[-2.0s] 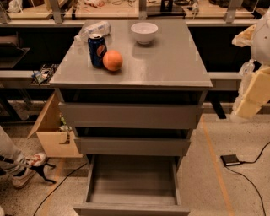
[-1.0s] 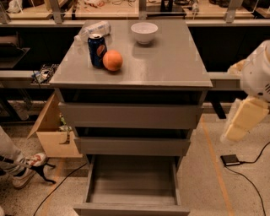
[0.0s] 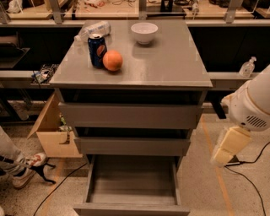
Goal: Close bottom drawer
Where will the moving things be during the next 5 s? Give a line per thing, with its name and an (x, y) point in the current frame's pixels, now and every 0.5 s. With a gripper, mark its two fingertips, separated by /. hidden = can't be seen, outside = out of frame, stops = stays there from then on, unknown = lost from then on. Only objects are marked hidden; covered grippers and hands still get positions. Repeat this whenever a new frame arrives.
robot gripper with yellow fingers: (217, 166)/(212, 160) (199, 186)/(195, 180) (184, 205)/(180, 201) (176, 213)/(173, 212) (171, 214)/(167, 214) (168, 214)/(164, 214) (164, 214)/(161, 214) (161, 214)/(158, 214) (162, 214)/(159, 214) (165, 214)/(162, 214) (166, 214)/(164, 214)

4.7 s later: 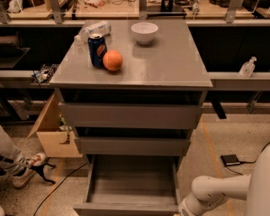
gray drawer: (132, 186) (132, 186) (132, 186) (132, 186) (132, 186) (132, 186) (132, 185) (132, 182) (132, 181) (132, 178) (132, 174)
robot gripper with yellow fingers: (166, 214)/(163, 214) (167, 214)/(164, 214) (165, 214)/(163, 214) (162, 214)/(159, 214) (159, 214)/(157, 214) (158, 214)/(156, 214) (160, 214)/(159, 214) (160, 214)/(159, 213) (159, 214)/(159, 212) (156, 211)/(156, 208) (153, 207)/(152, 204)

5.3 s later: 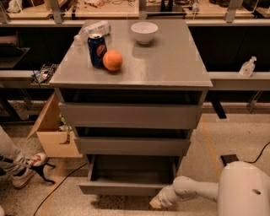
gray drawer: (132, 172) (132, 170) (132, 170) (132, 169) (132, 166) (132, 164) (132, 162) (132, 161) (132, 160) stops
robot gripper with yellow fingers: (151, 205)/(150, 202) (147, 198)/(146, 195) (146, 195)/(146, 193) (145, 193)/(145, 190) (143, 188)/(143, 186) (141, 184)/(141, 182) (138, 181)/(138, 178) (138, 180)/(138, 177) (137, 178)/(137, 175) (137, 175)/(137, 173) (136, 172)/(137, 170)

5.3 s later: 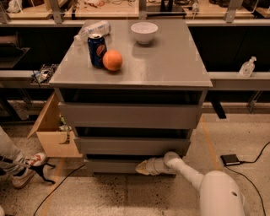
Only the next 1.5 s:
robot gripper with yellow fingers: (136, 170)/(137, 168) (138, 173)/(139, 170) (147, 178)/(147, 176) (154, 183)/(154, 181)

